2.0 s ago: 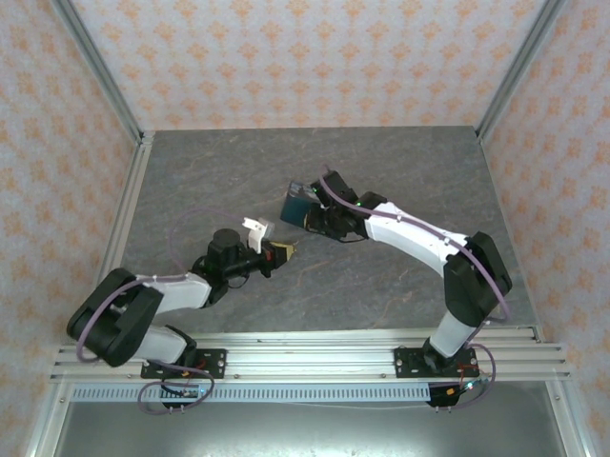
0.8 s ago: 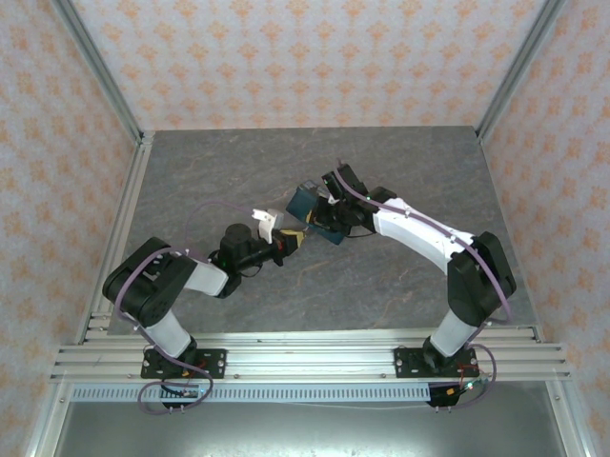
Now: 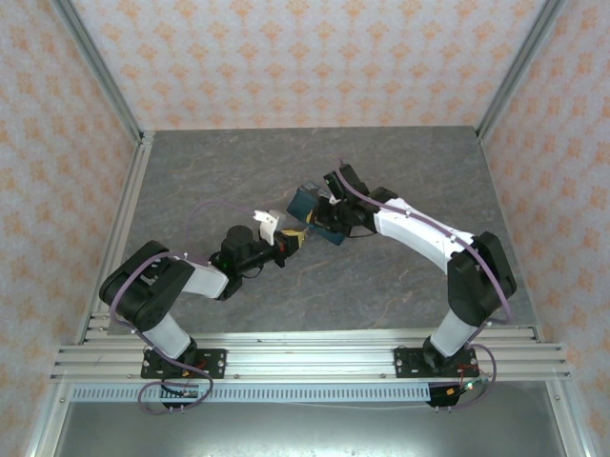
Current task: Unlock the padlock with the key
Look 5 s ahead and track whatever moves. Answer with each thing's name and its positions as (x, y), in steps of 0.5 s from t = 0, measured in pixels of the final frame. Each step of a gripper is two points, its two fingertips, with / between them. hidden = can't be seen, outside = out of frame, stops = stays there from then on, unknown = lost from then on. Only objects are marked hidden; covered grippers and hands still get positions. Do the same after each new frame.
small blue padlock: (311, 226) (312, 226) (312, 226) (313, 226) (314, 226) (315, 225) (315, 225) (315, 225) (316, 227) (316, 231) (313, 247)
small metal key: (306, 231) (306, 232) (307, 232) (308, 232) (309, 232) (310, 231) (311, 230) (311, 230) (312, 231) (314, 235) (310, 252)
robot's left gripper: (303, 235)/(303, 235) (302, 236)/(302, 236) (305, 237)/(305, 237) (305, 236)/(305, 236) (306, 236)/(306, 236) (308, 234)/(308, 234) (309, 233)/(309, 233) (307, 232)/(308, 232) (309, 231)/(309, 231) (312, 236)/(312, 236) (306, 253)/(308, 254)
robot's right gripper: (314, 221)/(316, 222) (315, 221)/(317, 222) (315, 223)/(317, 224) (316, 221)/(318, 222) (316, 222)/(318, 223) (316, 219)/(318, 221) (317, 219)/(319, 221) (317, 221)/(319, 221) (317, 221)/(319, 222) (319, 227)/(320, 228) (314, 245)/(315, 246)

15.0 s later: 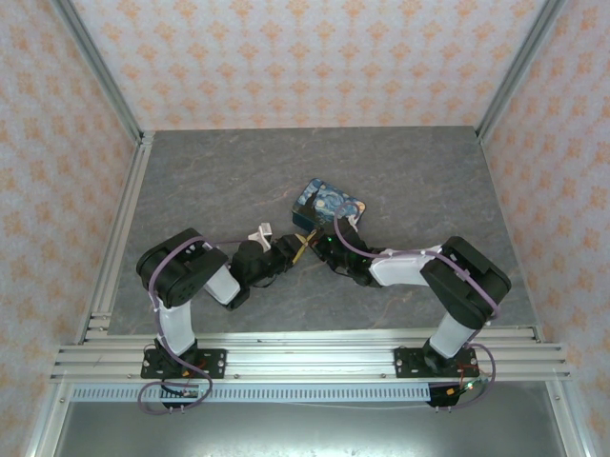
blue Starry Night tin box: (329, 209) (329, 209) (329, 209) (329, 209) (328, 211) (324, 213) (311, 219) (308, 225) (308, 224) (306, 218) (306, 215)
small blue padlock: (311, 236) (311, 236) (311, 236) (311, 236) (311, 239) (311, 242) (312, 248) (317, 255) (321, 255) (323, 248) (324, 244)
small metal key: (306, 242) (306, 243) (306, 242) (306, 242) (306, 244) (307, 248) (310, 256) (318, 265) (322, 263) (324, 255) (325, 250)
robot's left gripper: (303, 245)/(305, 240) (301, 250)/(303, 245) (304, 246)/(306, 241) (305, 244)/(306, 243) (306, 244)/(306, 244) (307, 250)/(307, 250) (292, 256)/(303, 258) (274, 252)/(287, 254) (268, 257)/(282, 258) stops
robot's right gripper: (312, 240)/(312, 240) (312, 240)/(312, 240) (312, 240)/(312, 240) (311, 239)/(312, 239) (312, 240)/(313, 240) (312, 245)/(312, 245) (309, 256)/(310, 256) (323, 258)/(324, 258) (327, 256)/(327, 256) (324, 243)/(325, 243) (332, 244)/(332, 244)

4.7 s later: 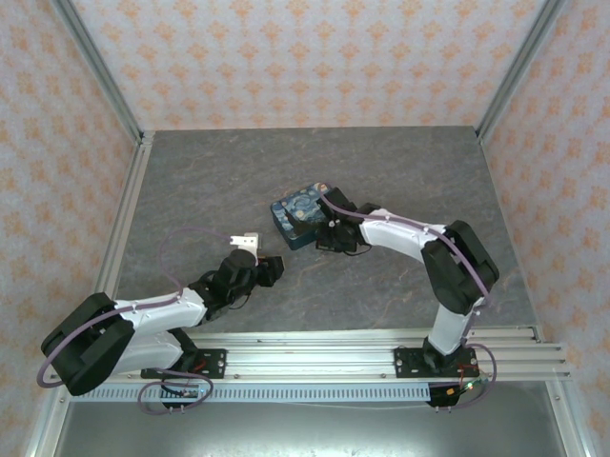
small blue padlock: (323, 246) (325, 244) (327, 242) (329, 240) (328, 241) (328, 243) (332, 243) (332, 238) (332, 233) (334, 235) (336, 238)
small metal key: (324, 251) (325, 250) (326, 248) (327, 247) (325, 248) (323, 249) (327, 251) (328, 246) (328, 239) (331, 242) (332, 245)
robot's left gripper: (267, 258)/(280, 258) (267, 257)/(281, 257) (267, 257)/(281, 257) (267, 256)/(281, 256) (266, 254)/(279, 254) (265, 254)/(278, 254) (263, 243)/(277, 243) stops
robot's right gripper: (326, 244)/(327, 244) (333, 240)/(334, 240) (332, 236)/(332, 236) (330, 238)/(331, 238) (329, 233)/(329, 234) (329, 240)/(329, 240) (333, 240)/(333, 241) (334, 234)/(335, 235) (332, 232)/(333, 232) (335, 236)/(335, 236) (337, 236)/(338, 236)

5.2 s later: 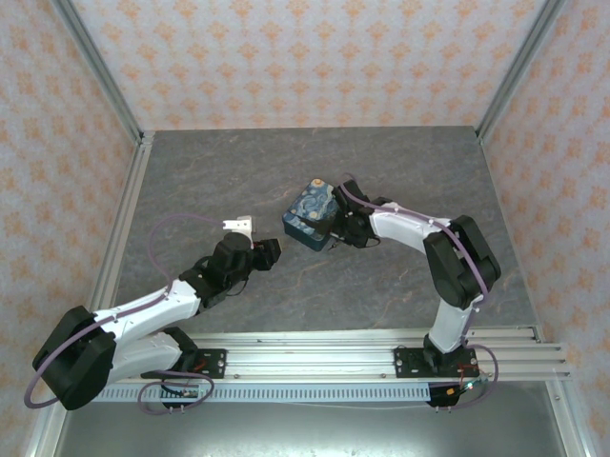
small blue padlock: (337, 239) (338, 234) (338, 230) (338, 228) (338, 227) (342, 229) (332, 240) (277, 275) (282, 279) (286, 283) (286, 283)
small metal key: (333, 247) (334, 240) (336, 235) (336, 234) (337, 233) (341, 237) (331, 248) (278, 288) (281, 292) stops
robot's left gripper: (263, 242)/(276, 241) (262, 242)/(276, 241) (260, 243)/(274, 242) (259, 244)/(273, 243) (259, 244)/(273, 243) (259, 244)/(273, 243) (240, 232)/(268, 231) (209, 239)/(245, 236) (205, 249)/(241, 246) (200, 243)/(237, 242) (170, 223)/(209, 218)
robot's right gripper: (340, 236)/(341, 236) (341, 232)/(341, 233) (340, 228)/(341, 228) (346, 228)/(347, 228) (344, 224)/(344, 224) (348, 227)/(348, 227) (332, 236)/(333, 236) (281, 279)/(282, 279) (283, 285)/(291, 285) (296, 259)/(323, 258) (375, 218)/(413, 224)

